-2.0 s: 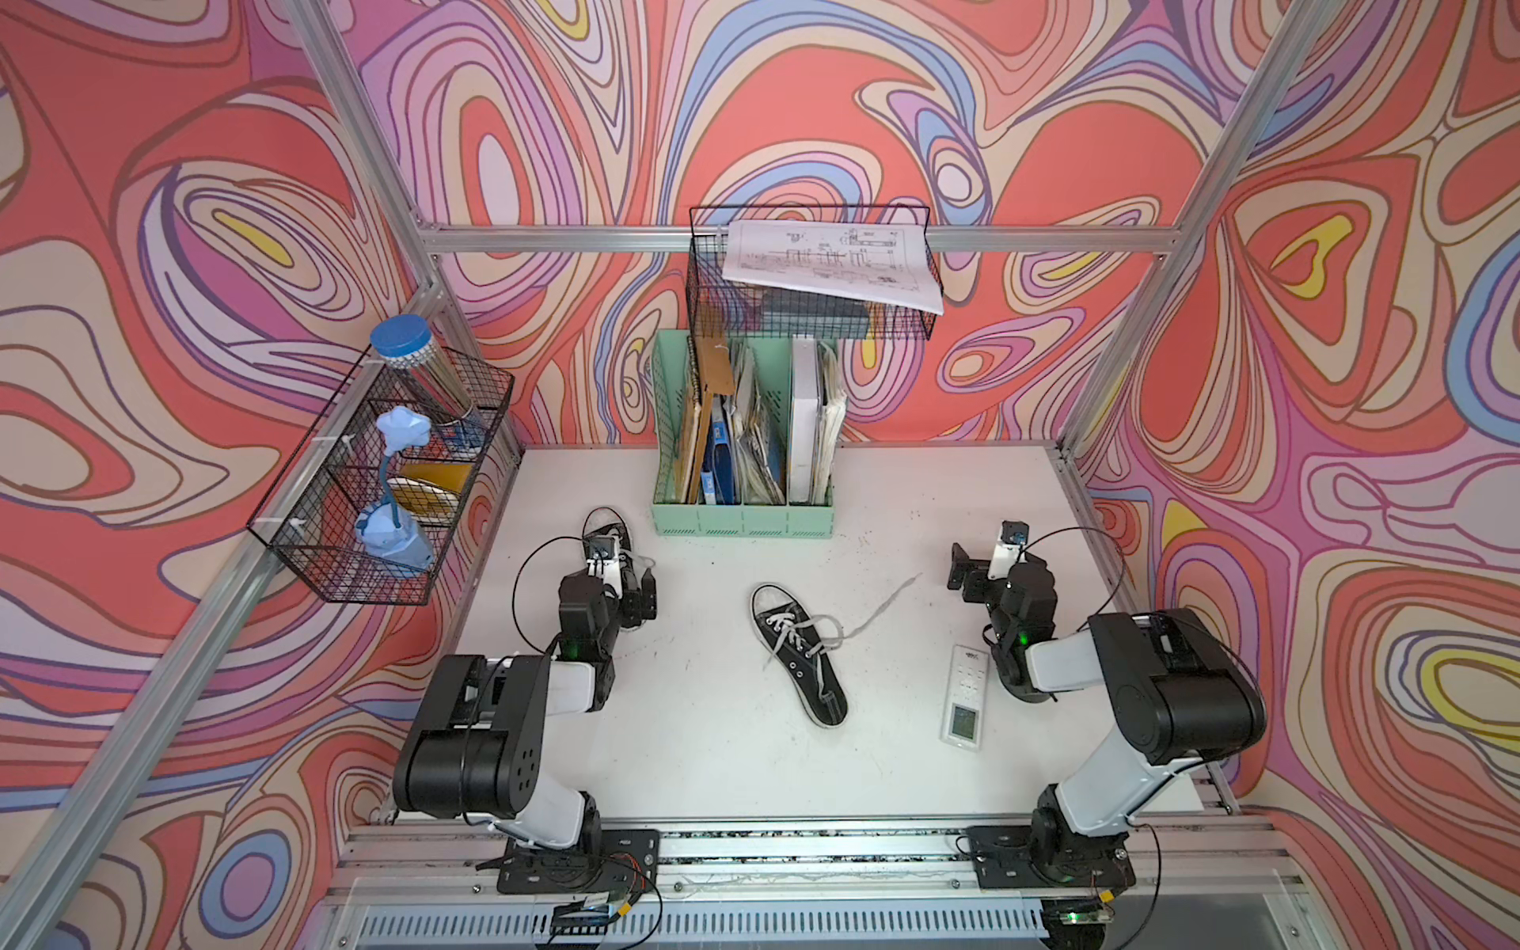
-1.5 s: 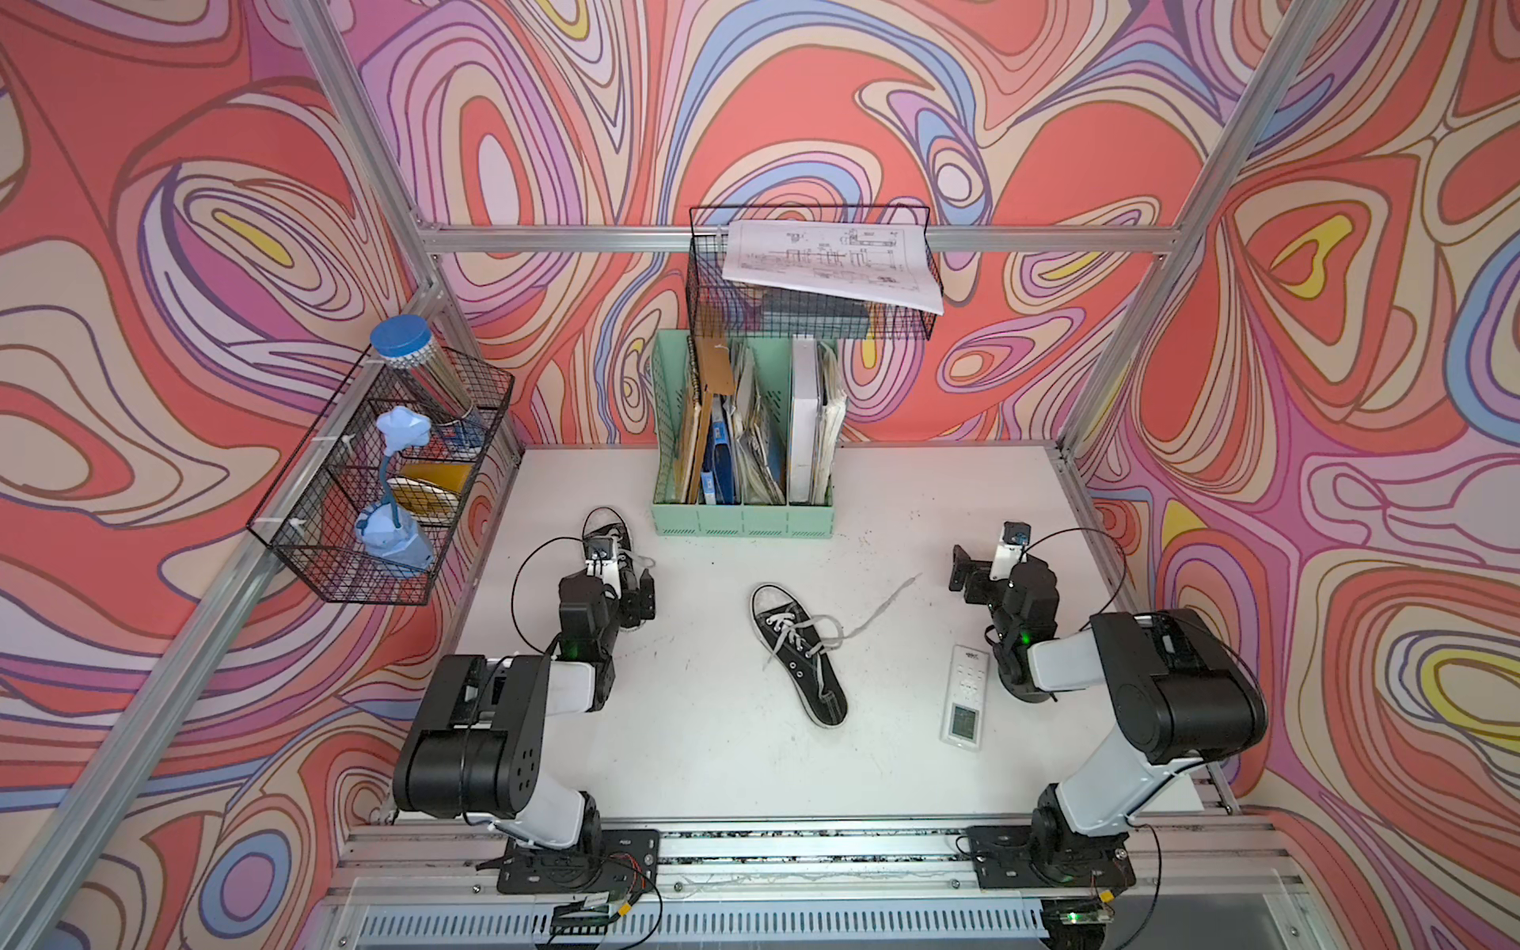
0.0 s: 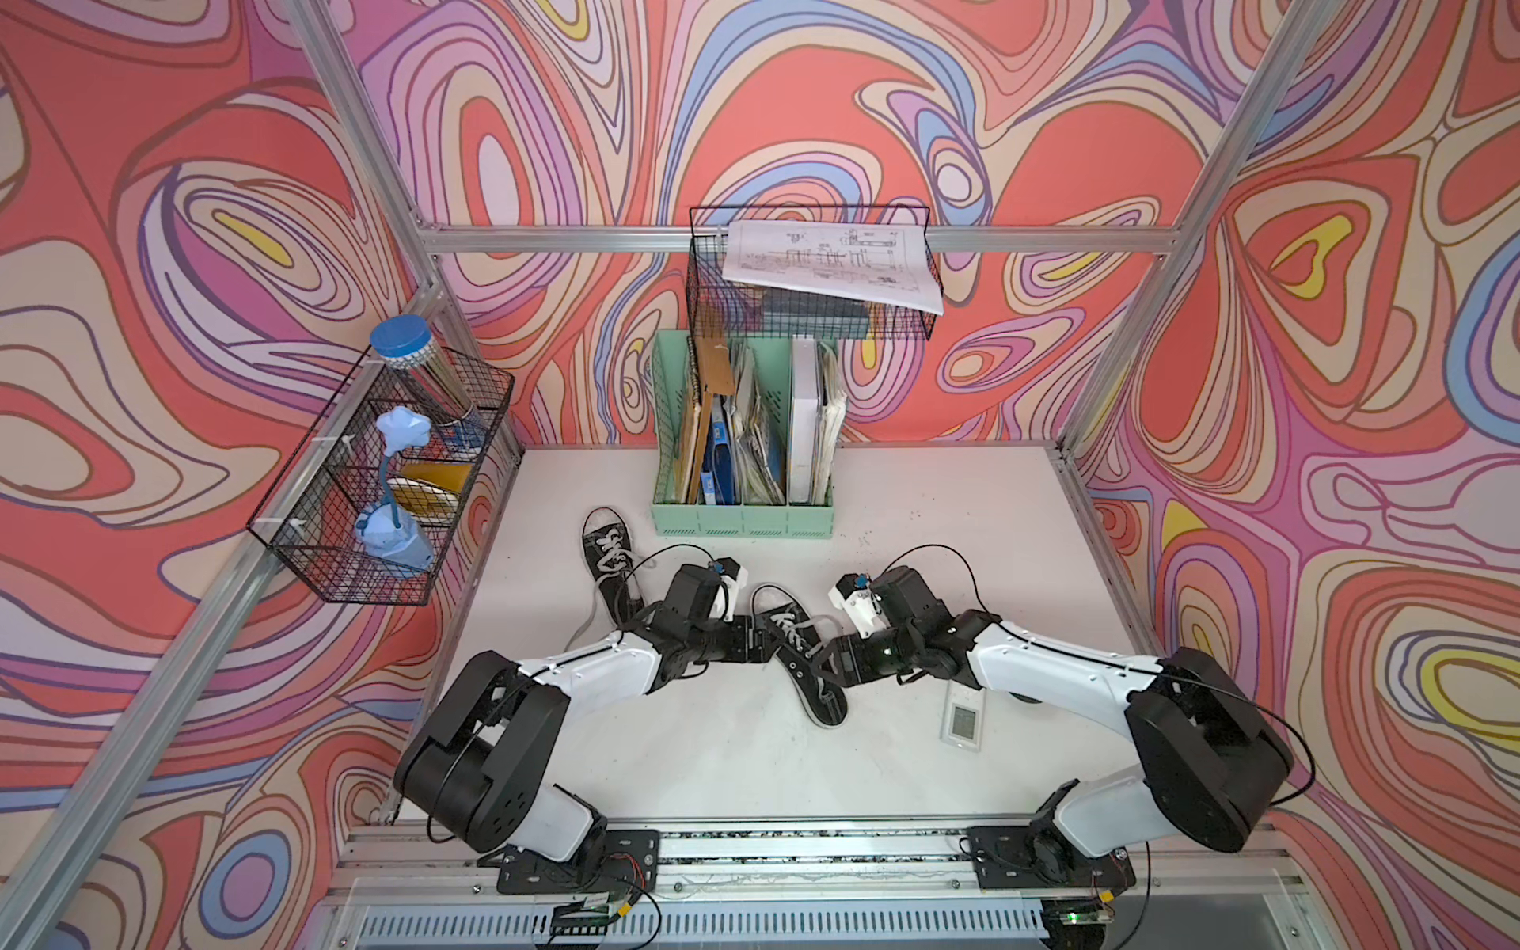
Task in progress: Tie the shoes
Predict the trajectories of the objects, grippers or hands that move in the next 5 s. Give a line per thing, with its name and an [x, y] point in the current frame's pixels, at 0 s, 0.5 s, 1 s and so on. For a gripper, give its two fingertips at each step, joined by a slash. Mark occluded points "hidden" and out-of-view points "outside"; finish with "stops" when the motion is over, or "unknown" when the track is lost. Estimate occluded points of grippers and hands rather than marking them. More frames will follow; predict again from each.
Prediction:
robot's left gripper: [746, 637]/[784, 638] [764, 627]/[799, 624] [739, 619]/[780, 620] [750, 652]/[778, 654] [762, 653]/[781, 655] [772, 645]/[774, 646] [761, 643]/[763, 644] [763, 663]/[768, 663] [754, 664]/[760, 665] [746, 651]/[772, 655] [758, 647]/[764, 648]
robot's right gripper: [814, 670]/[837, 664] [796, 684]/[816, 679] [813, 643]/[846, 637] [841, 631]/[878, 627] [839, 633]/[875, 630] [836, 636]/[872, 632] [841, 639]/[877, 635] [826, 644]/[856, 642] [809, 633]/[836, 630] stops

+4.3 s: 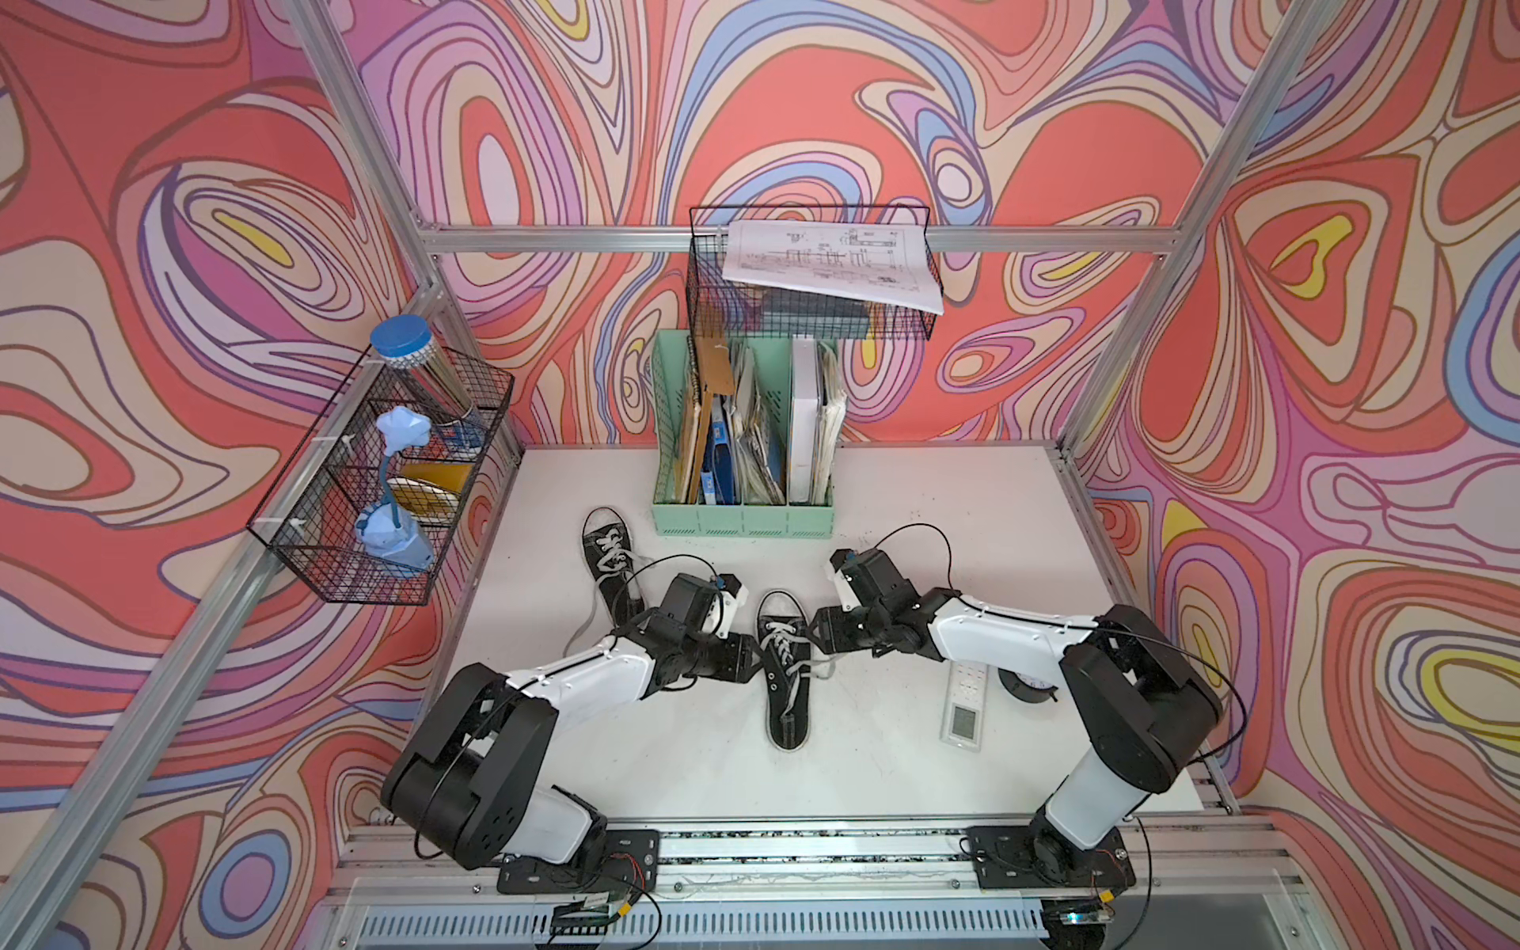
robot's left gripper: [744, 658]/[766, 661] [754, 648]/[769, 650] [754, 638]/[755, 638] [749, 632]/[750, 632] [745, 629]/[747, 629] [744, 589]/[745, 589] [777, 577]/[778, 577] [740, 614]/[746, 615] [700, 640]/[727, 644] [732, 619]/[767, 630] [756, 600]/[786, 619]
robot's right gripper: [809, 633]/[836, 630] [809, 634]/[837, 631] [835, 626]/[870, 621] [854, 631]/[885, 628] [867, 614]/[871, 613] [847, 561]/[850, 560] [831, 563]/[833, 562] [819, 565]/[822, 564] [780, 553]/[783, 552] [781, 569]/[784, 568] [781, 572]/[802, 571]

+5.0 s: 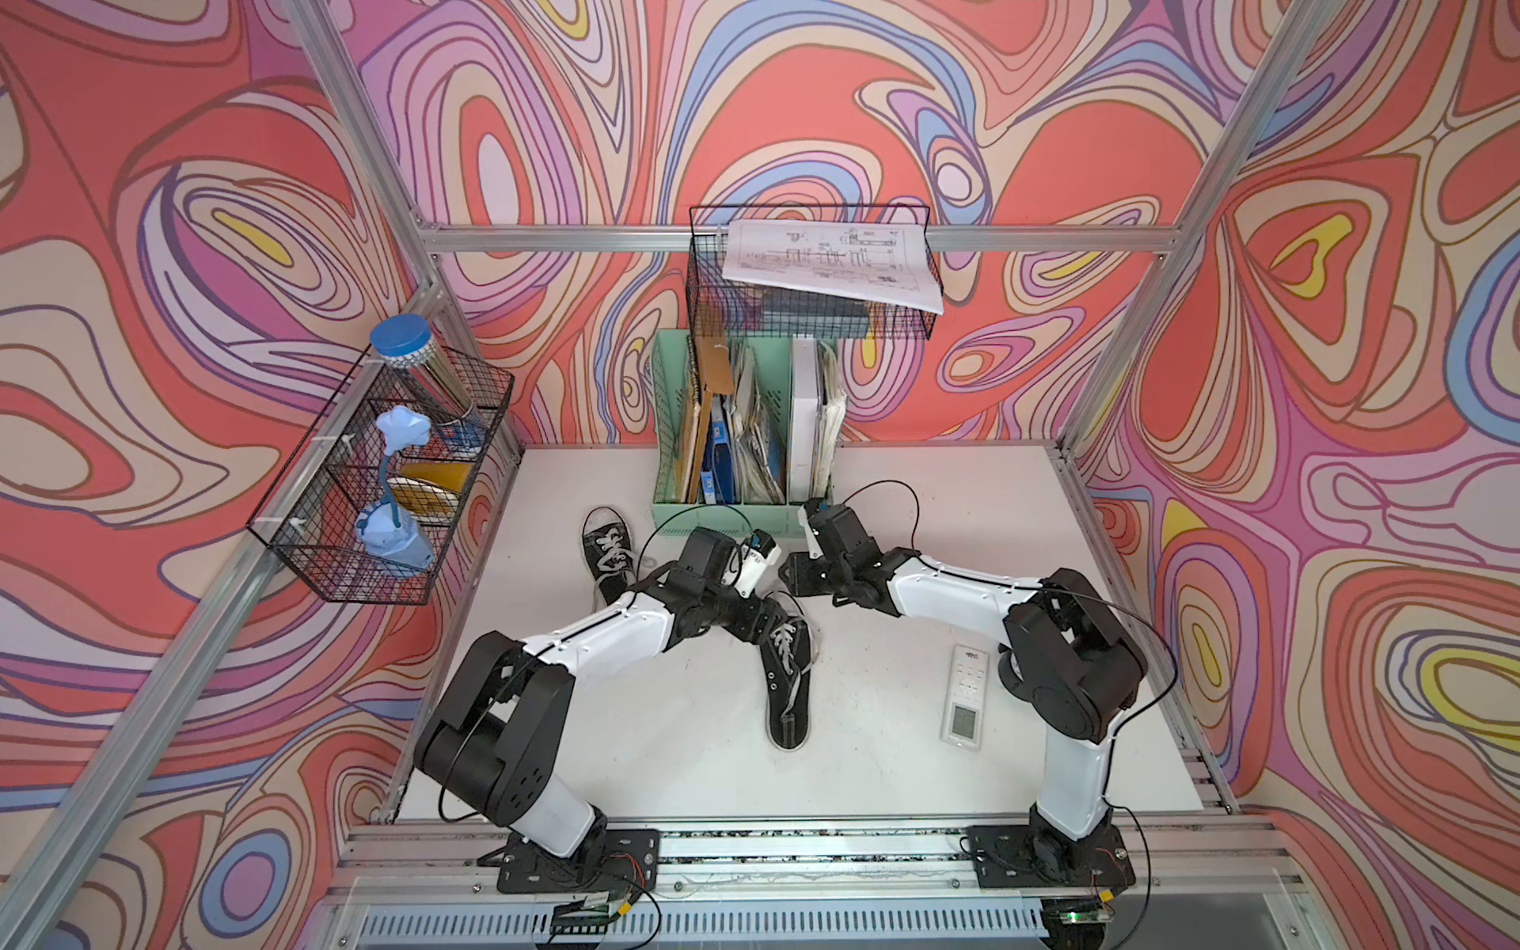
robot's left gripper: [756, 600]/[786, 619] [771, 601]/[793, 619] [775, 605]/[790, 619] [779, 610]/[785, 616] [776, 619]/[777, 620] [781, 618]/[783, 619] [782, 624]/[784, 624] [786, 623]/[787, 623] [785, 627]/[786, 627] [782, 627]/[783, 627] [764, 620]/[765, 620]
robot's right gripper: [781, 572]/[802, 571] [808, 571]/[831, 571] [814, 572]/[836, 572] [817, 569]/[839, 569] [819, 574]/[841, 572] [810, 616]/[821, 611] [797, 641]/[806, 632] [778, 641]/[788, 634] [769, 625]/[786, 612] [767, 614]/[773, 609] [778, 626]/[780, 624]

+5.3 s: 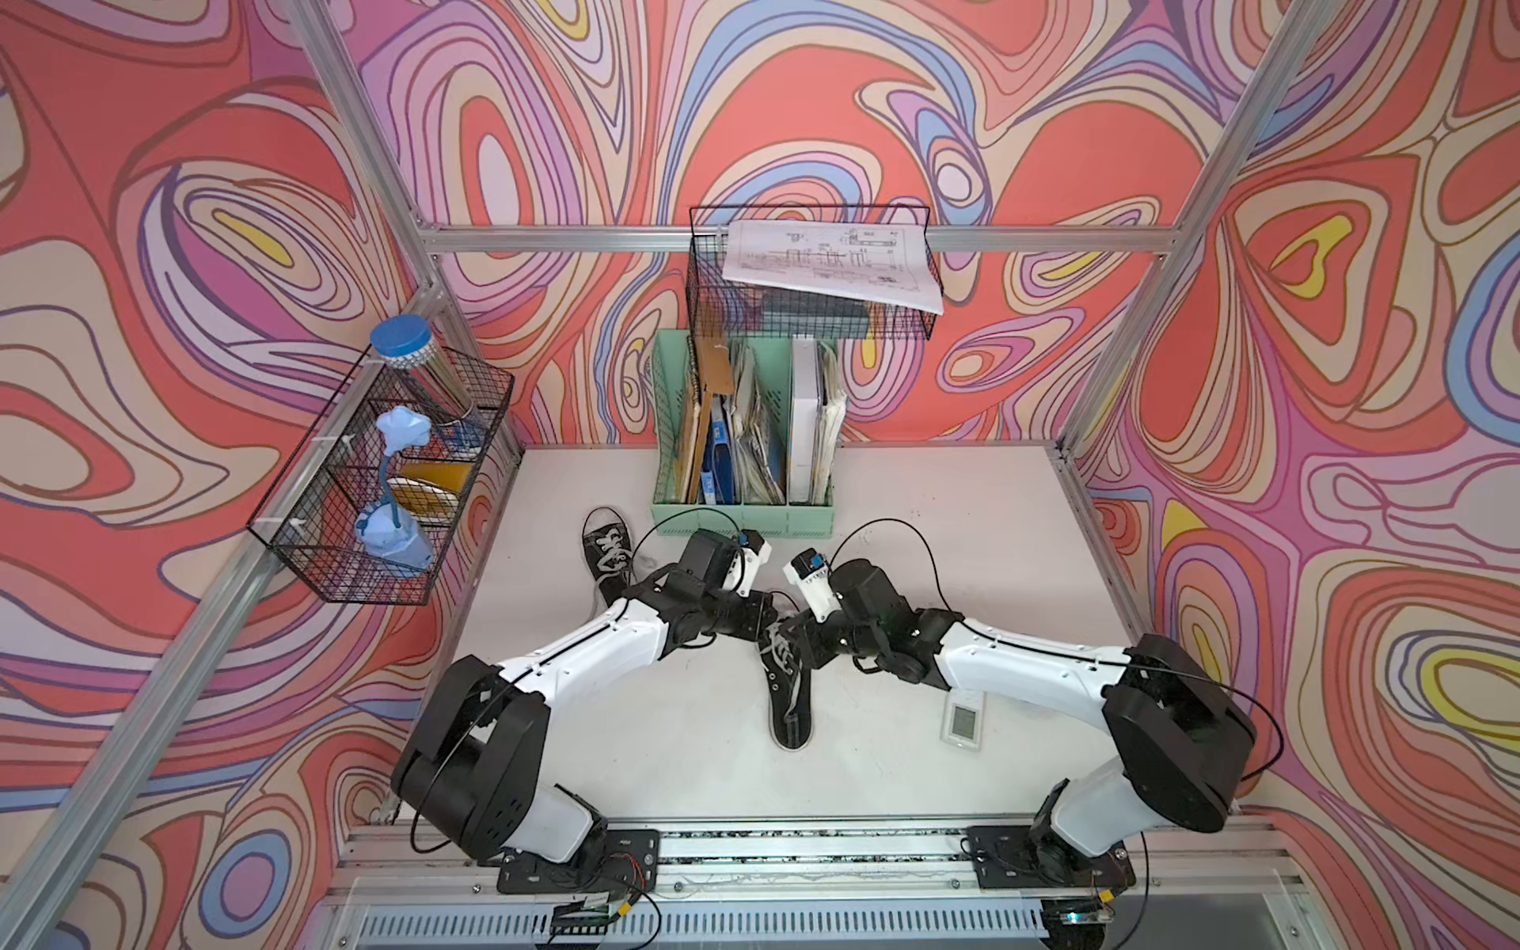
robot's left gripper: [773, 616]/[774, 616] [784, 614]/[785, 614] [784, 617]/[786, 618] [763, 617]/[786, 621] [732, 636]/[775, 642] [721, 642]/[764, 644] [738, 614]/[781, 616] [737, 610]/[782, 612] [735, 623]/[781, 625] stops
robot's right gripper: [781, 630]/[784, 629] [798, 629]/[800, 628] [808, 628]/[810, 627] [817, 623]/[819, 622] [818, 625]/[820, 624] [820, 623]/[822, 622] [822, 622]/[824, 621] [825, 623]/[828, 622] [809, 630]/[811, 630] [790, 632]/[793, 632] [788, 642]/[791, 642]

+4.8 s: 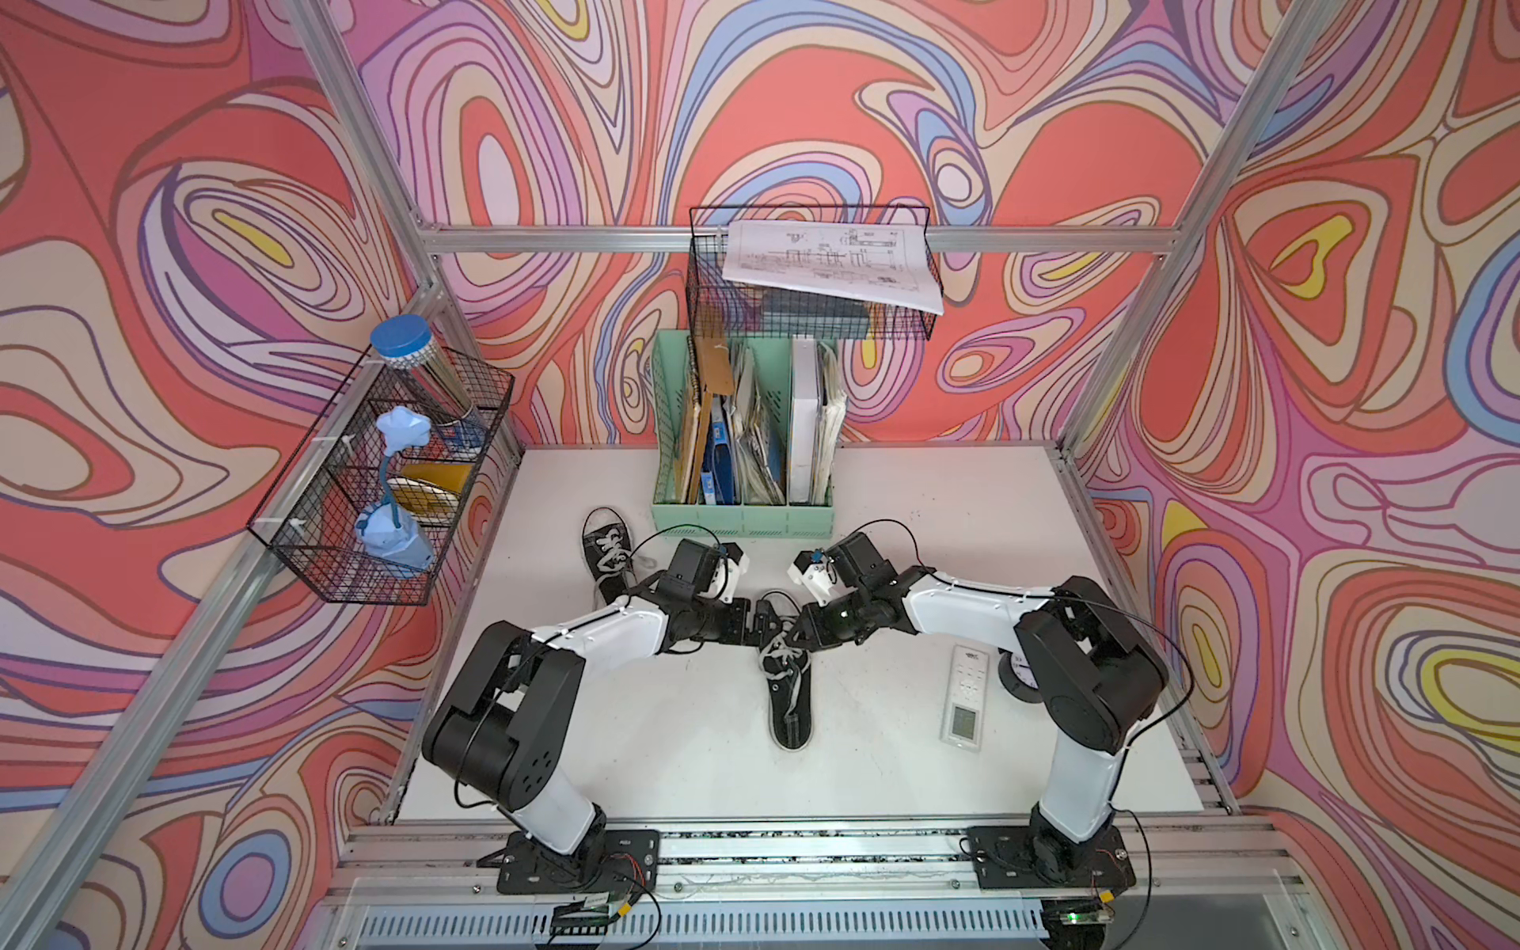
robot's left gripper: [735, 625]/[781, 627] [733, 615]/[779, 618] [727, 642]/[764, 642] [754, 663]/[770, 661] [761, 658]/[763, 658] [777, 650]/[789, 651] [792, 660]/[809, 665] [784, 655]/[806, 663] [788, 637]/[810, 643] [770, 644]/[801, 652] [735, 650]/[781, 662]

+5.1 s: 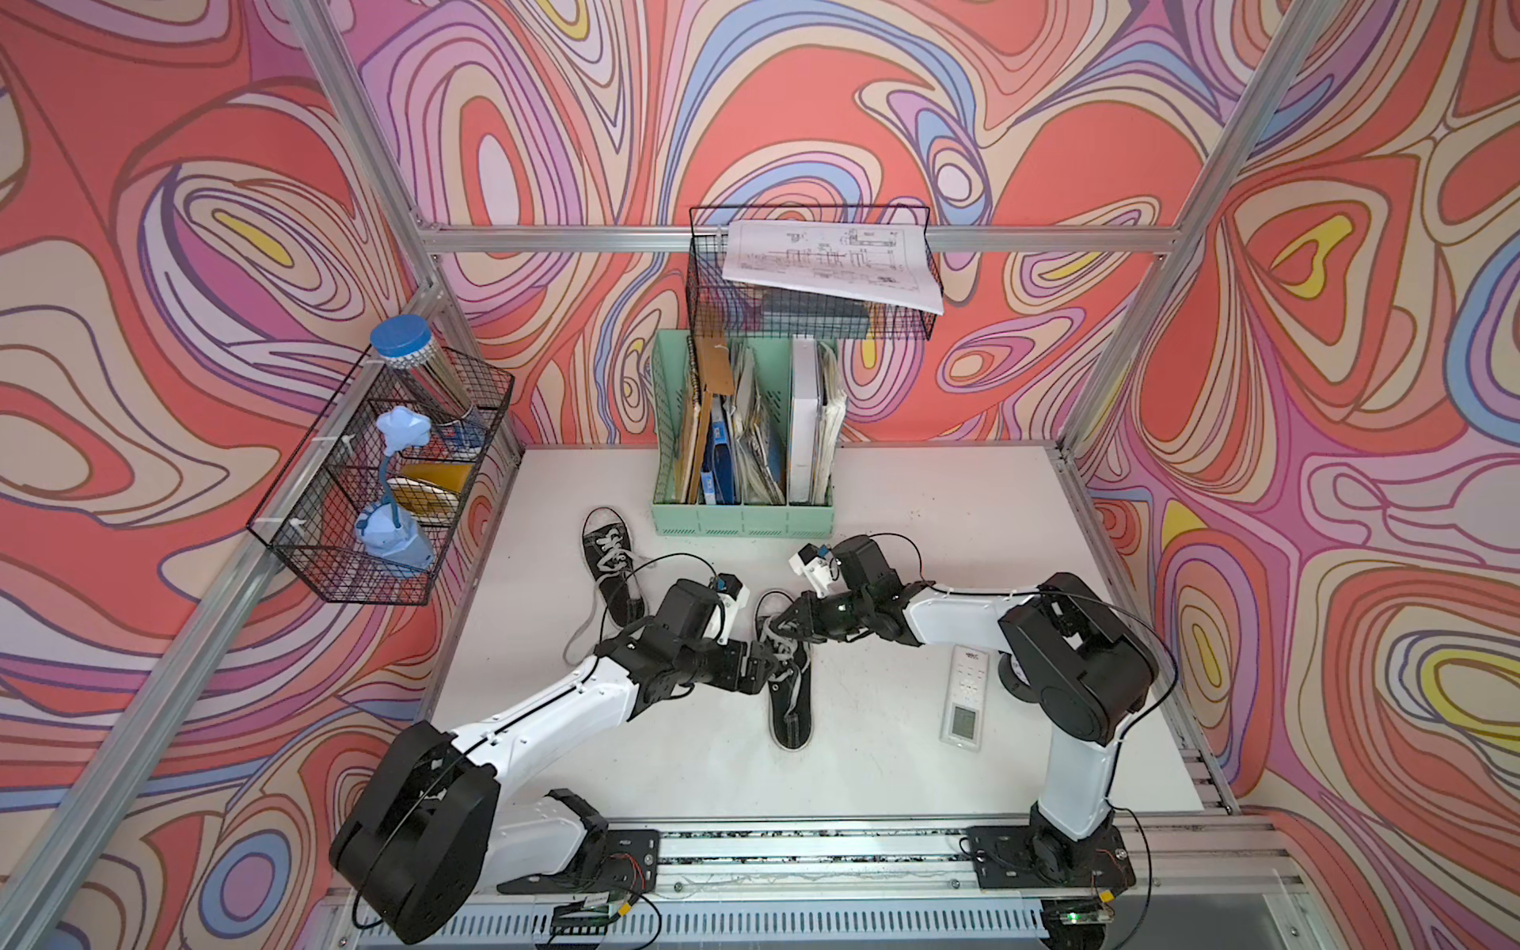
robot's left gripper: [731, 654]/[776, 664] [731, 662]/[746, 662] [744, 659]/[759, 658] [750, 655]/[766, 655] [760, 645]/[779, 646] [760, 646]/[776, 647] [761, 646]/[764, 646] [754, 654]/[765, 655] [743, 667]/[760, 668] [732, 677]/[752, 677] [727, 697]/[752, 703]

